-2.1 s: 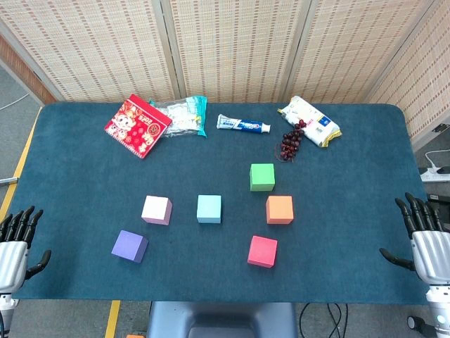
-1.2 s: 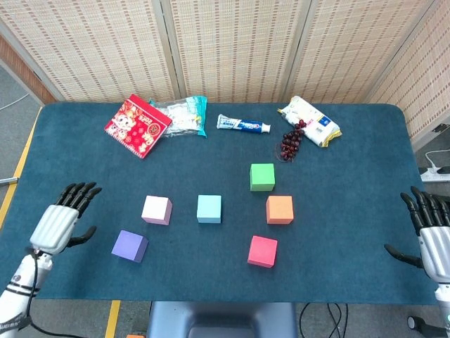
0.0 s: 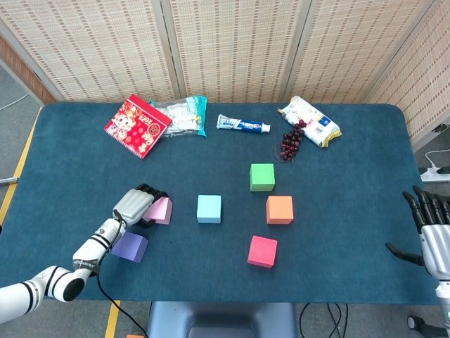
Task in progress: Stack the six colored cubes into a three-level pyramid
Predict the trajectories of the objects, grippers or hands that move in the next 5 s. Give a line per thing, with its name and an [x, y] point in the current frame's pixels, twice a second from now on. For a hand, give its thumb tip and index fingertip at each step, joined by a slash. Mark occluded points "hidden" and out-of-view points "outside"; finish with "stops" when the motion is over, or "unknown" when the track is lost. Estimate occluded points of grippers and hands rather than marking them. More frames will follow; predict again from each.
light pink cube: [157, 210] [174, 208] [184, 208] [188, 208] stops
left robot hand: [153, 222]/[167, 196] [171, 220]/[182, 193] [183, 219]/[194, 192] [186, 219]/[198, 192] [187, 219]/[199, 192] [187, 222]/[201, 193] [184, 225]/[201, 191] [167, 217]/[181, 182] [140, 206]/[149, 168] [122, 217]/[129, 177] [124, 218]/[130, 178]
right robot hand: [387, 244]/[404, 192] [390, 245]/[408, 194] [394, 246]/[414, 195] [398, 247]/[418, 196] [399, 246]/[420, 196] [399, 246]/[421, 195] [399, 245]/[420, 195] [371, 240]/[382, 191] [326, 232]/[321, 185] [292, 225]/[283, 186] [288, 223]/[284, 195]

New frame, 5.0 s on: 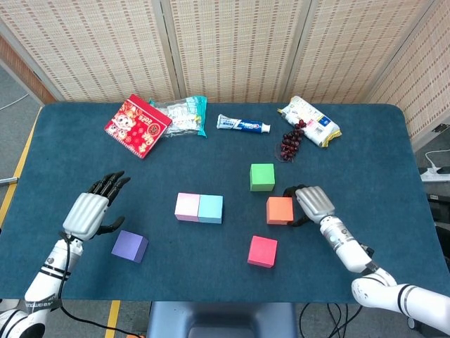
orange cube: [280, 211] [262, 212] [243, 210] [236, 209] [233, 209] stops
left robot hand: [124, 218]/[130, 178] [120, 217]/[126, 177] [115, 218]/[120, 179] stops
right robot hand: [288, 223]/[284, 195] [271, 225]/[266, 195] [251, 222]/[246, 193] [243, 220]/[240, 192] [240, 221]/[237, 193] [239, 220]/[237, 193] [240, 220]/[237, 193] [239, 222]/[233, 192] [240, 227]/[230, 184] [256, 218]/[240, 173] [255, 210]/[238, 167]

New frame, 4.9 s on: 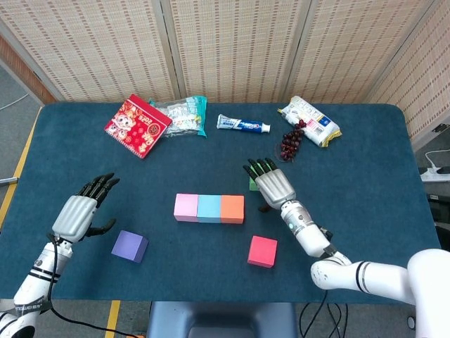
purple cube: [130, 246] [130, 246] [130, 246] [130, 246] [130, 246] [135, 246] [146, 212] [173, 196] [192, 200] stops
left robot hand: [115, 220]/[119, 180] [113, 221]/[117, 182] [109, 228]/[116, 190] [106, 257]/[124, 222] [115, 257]/[134, 225] [124, 256]/[139, 231] [137, 226]/[146, 197] [164, 208]/[173, 179] [185, 211]/[194, 183] stops
right robot hand: [259, 208]/[243, 166] [246, 212]/[228, 168] [258, 209]/[243, 165] [311, 204]/[305, 152] [330, 217]/[327, 165] [334, 219]/[334, 167] [339, 219]/[341, 168] [347, 218]/[352, 166] [352, 220]/[356, 168] stops

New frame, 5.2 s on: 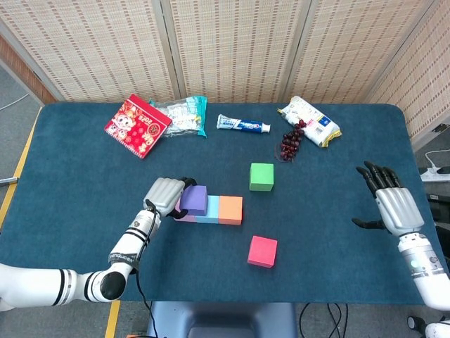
left robot hand: [186, 211]/[195, 183] [188, 211]/[197, 184] [189, 212]/[198, 184] [189, 212]/[198, 184] [187, 213]/[198, 182] [180, 213]/[193, 177] [153, 205]/[161, 166] [115, 210]/[115, 170] [90, 219]/[88, 181] [79, 225]/[76, 188] [77, 229]/[75, 192]
right robot hand: [352, 220]/[356, 168] [353, 220]/[358, 168] [354, 220]/[358, 169] [354, 221]/[359, 169] [354, 221]/[358, 169] [349, 220]/[353, 169] [328, 220]/[326, 170] [293, 208]/[285, 161] [274, 195]/[265, 155] [267, 190]/[262, 159] [260, 195]/[258, 166]

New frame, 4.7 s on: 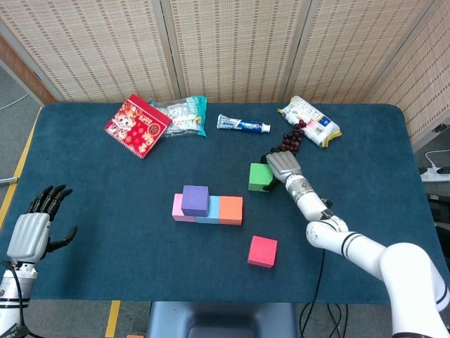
green cube: [261, 177] [254, 187] [240, 196] [228, 202] [223, 204] stops
left robot hand: [76, 227]/[72, 190] [77, 230]/[77, 194] [75, 234]/[76, 198] [76, 237]/[75, 201] [75, 238]/[75, 202] stops
right robot hand: [264, 188]/[262, 161] [258, 199]/[255, 170] [244, 210]/[241, 179] [230, 215]/[229, 184] [226, 217]/[224, 186] [224, 215]/[223, 185] [223, 215]/[222, 185] [223, 216]/[221, 185] [223, 217]/[220, 184] [228, 216]/[221, 176] [241, 215]/[232, 172]

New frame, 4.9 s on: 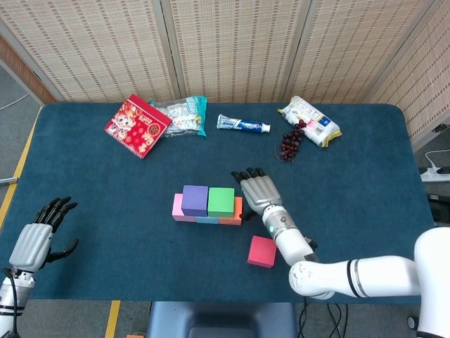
red cube: [262, 251] [262, 251] [262, 251] [262, 251] [262, 251] [262, 251] [262, 251] [262, 252] [262, 249] [254, 231] [231, 207]
left robot hand: [77, 240]/[77, 204] [78, 239]/[77, 204] [77, 239]/[77, 204] [77, 239]/[76, 204] [76, 239]/[75, 203] [78, 238]/[77, 202] [80, 237]/[78, 202] [78, 237]/[77, 202] [78, 237]/[77, 202] [84, 236]/[84, 202] [87, 236]/[88, 201]
right robot hand: [241, 216]/[232, 173] [239, 210]/[233, 169] [234, 211]/[227, 170] [233, 212]/[226, 171] [245, 217]/[236, 172] [260, 244]/[251, 203] [271, 267]/[263, 229] [266, 270]/[259, 235] [262, 265]/[257, 233] [253, 246]/[247, 212] [231, 222]/[224, 187]

